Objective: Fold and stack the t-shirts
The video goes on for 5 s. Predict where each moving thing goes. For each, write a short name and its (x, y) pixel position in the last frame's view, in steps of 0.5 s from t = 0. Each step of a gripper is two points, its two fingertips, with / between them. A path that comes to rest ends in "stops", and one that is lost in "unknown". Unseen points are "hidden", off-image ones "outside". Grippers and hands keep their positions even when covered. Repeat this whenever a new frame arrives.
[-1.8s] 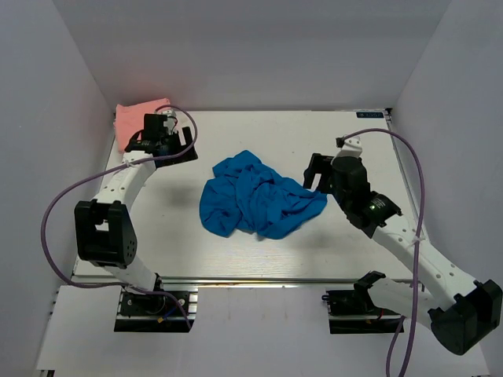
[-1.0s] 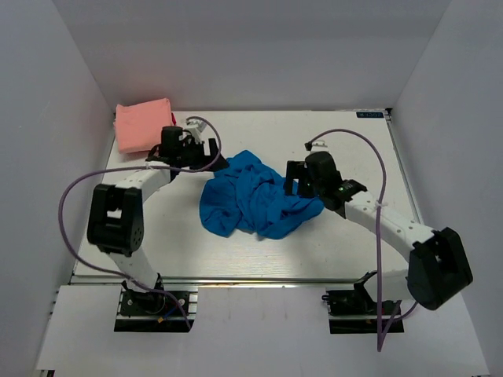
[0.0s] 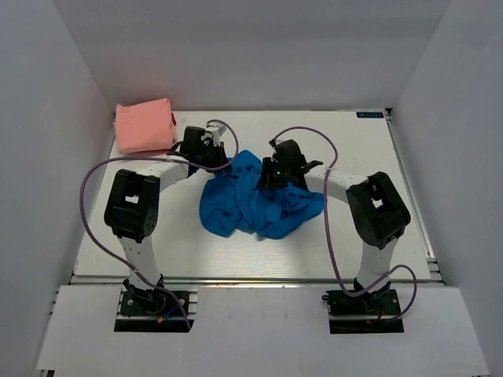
blue t-shirt: (258, 198) (251, 184) (264, 162) (281, 157) (273, 178) (271, 181) (273, 174) stops
robot's left gripper: (232, 169)/(232, 169) (220, 145)/(220, 145) (146, 100)/(146, 100) (94, 104)/(94, 104) (118, 111)/(118, 111) (176, 139)/(176, 139) (185, 117)/(201, 114) (194, 108)/(216, 105) (254, 188)/(274, 194) (270, 201)/(289, 211) (205, 175)/(229, 175)
robot's right gripper: (257, 186)/(263, 186) (281, 168)/(281, 168) (372, 127)/(372, 127) (467, 131)/(467, 131) (408, 125)/(408, 125) (361, 143)/(361, 143) (344, 135)/(364, 138) (353, 126)/(376, 133) (326, 186)/(348, 192) (322, 197)/(344, 204) (303, 228)/(325, 234)

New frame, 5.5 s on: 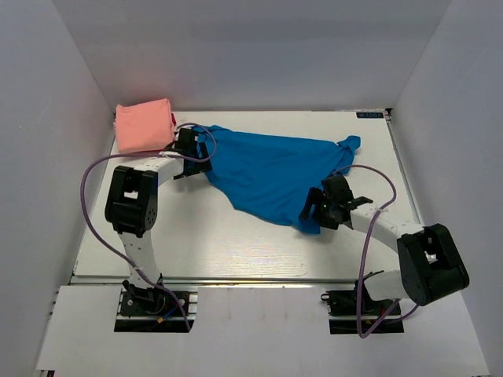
blue t-shirt: (273, 174) (262, 169) (250, 164) (249, 155) (263, 142) (215, 166) (240, 145) (243, 138) (241, 170) (243, 198) (251, 204)
robot's left gripper: (184, 175)/(206, 169) (207, 162)/(209, 162) (204, 146)/(204, 146) (171, 82)/(171, 82) (98, 65)/(98, 65) (73, 62)/(73, 62) (107, 62)/(107, 62) (100, 64)/(100, 64) (95, 87)/(95, 87) (154, 104)/(154, 104) (190, 123)/(190, 123)
robot's right gripper: (300, 217)/(319, 224) (305, 222)/(305, 222) (313, 186)/(313, 186) (363, 123)/(363, 123) (442, 107)/(442, 107) (411, 97)/(411, 97) (402, 103)/(402, 103) (410, 105)/(410, 105) (417, 134)/(417, 134) (371, 146)/(371, 146) (347, 151)/(347, 151)

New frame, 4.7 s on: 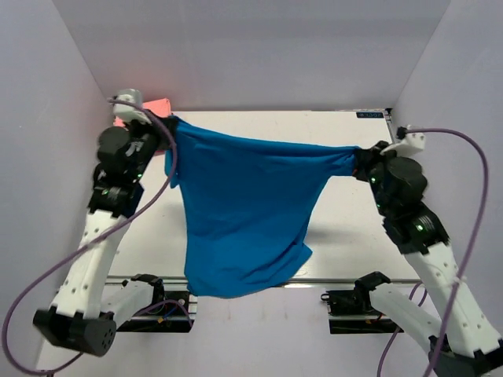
blue t-shirt: (248, 204) (253, 204) (254, 198) (255, 197) (255, 197) (255, 197) (257, 197) (260, 200) stops
robot's left gripper: (175, 116)/(175, 116) (197, 117)/(197, 117) (212, 116)/(212, 116) (203, 117)/(223, 112) (296, 151)/(313, 160) (298, 170)/(315, 180) (295, 167)/(314, 175) (296, 164)/(316, 170) (297, 163)/(316, 172) (240, 135)/(262, 139) (207, 168)/(229, 167)
robot's right gripper: (358, 149)/(358, 149) (344, 148)/(344, 148) (338, 139)/(338, 139) (327, 136)/(349, 143) (322, 213)/(342, 218) (309, 234)/(321, 236) (317, 241)/(317, 241) (324, 262)/(324, 262) (311, 230)/(333, 241) (287, 227)/(310, 232) (296, 214)/(317, 223)

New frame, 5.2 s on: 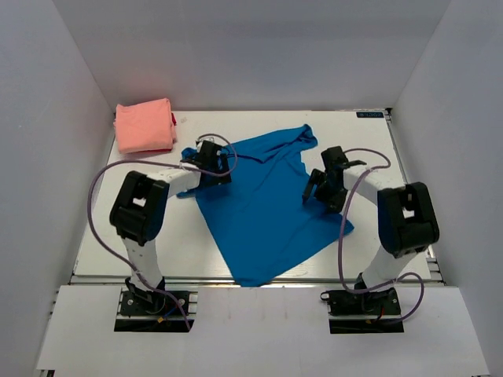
blue t-shirt: (264, 200) (288, 195) (295, 195) (295, 197) (296, 197) (295, 197) (292, 194) (285, 187) stops
robot's left gripper: (204, 186)/(226, 182) (245, 221)/(267, 224) (255, 233)/(274, 244) (253, 167)/(274, 174) (246, 171)/(262, 178) (257, 170)/(257, 170) (229, 162)/(229, 162) (205, 154)/(205, 154) (182, 156)/(203, 154) (216, 165)/(237, 168) (250, 202)/(269, 212)
robot's right gripper: (305, 203)/(326, 213) (325, 157)/(345, 165) (319, 145)/(339, 150) (338, 137)/(361, 144) (336, 191)/(357, 202) (334, 197)/(355, 208) (335, 200)/(355, 211) (335, 199)/(356, 210) (332, 194)/(353, 204) (335, 190)/(357, 199) (331, 201)/(353, 211)

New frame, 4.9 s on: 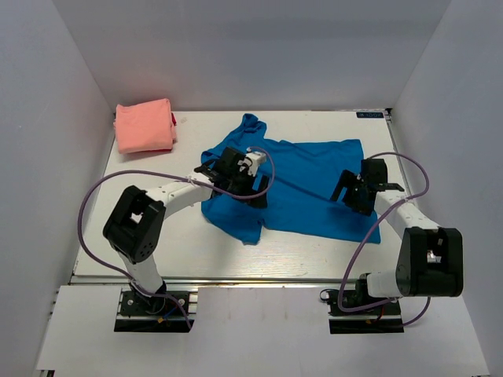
blue t-shirt: (284, 184) (284, 184) (283, 185) (280, 197) (279, 201) (277, 196) (270, 183) (264, 174) stops
robot's left gripper: (248, 197)/(267, 206) (253, 222)/(257, 225) (242, 232)/(242, 232) (206, 279)/(229, 285) (235, 197)/(260, 202) (216, 165)/(238, 165) (212, 141)/(232, 138) (213, 135)/(231, 132) (202, 165)/(223, 164) (188, 243)/(212, 237) (204, 246)/(204, 246)
robot's right gripper: (332, 199)/(353, 209) (332, 202)/(354, 212) (332, 203)/(354, 213) (332, 206)/(353, 216) (332, 181)/(353, 190) (332, 159)/(353, 164) (329, 146)/(350, 149) (327, 136)/(346, 139) (334, 159)/(357, 165) (344, 194)/(366, 205) (346, 201)/(368, 214)

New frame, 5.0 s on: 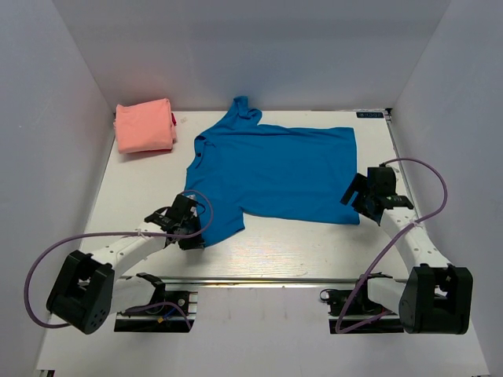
blue t-shirt: (264, 172) (264, 172) (264, 173) (267, 180) (272, 180) (275, 173) (275, 168) (274, 165) (274, 163) (276, 161) (278, 160)
robot's left gripper: (203, 246)/(203, 246) (207, 244)/(207, 244) (207, 243)/(207, 243) (207, 255)/(207, 255) (221, 221)/(221, 221) (228, 173)/(228, 173) (222, 152)/(222, 152) (210, 144)/(210, 144) (208, 137)/(208, 137) (221, 137)/(221, 137) (225, 127)/(225, 127)
robot's right gripper: (346, 201)/(368, 213) (342, 212)/(363, 224) (350, 219)/(354, 221) (354, 232)/(354, 232) (354, 227)/(354, 227) (354, 199)/(354, 199) (356, 183)/(356, 183) (359, 179)/(359, 179) (358, 177)/(358, 177) (357, 173)/(357, 173) (354, 168)/(364, 173)

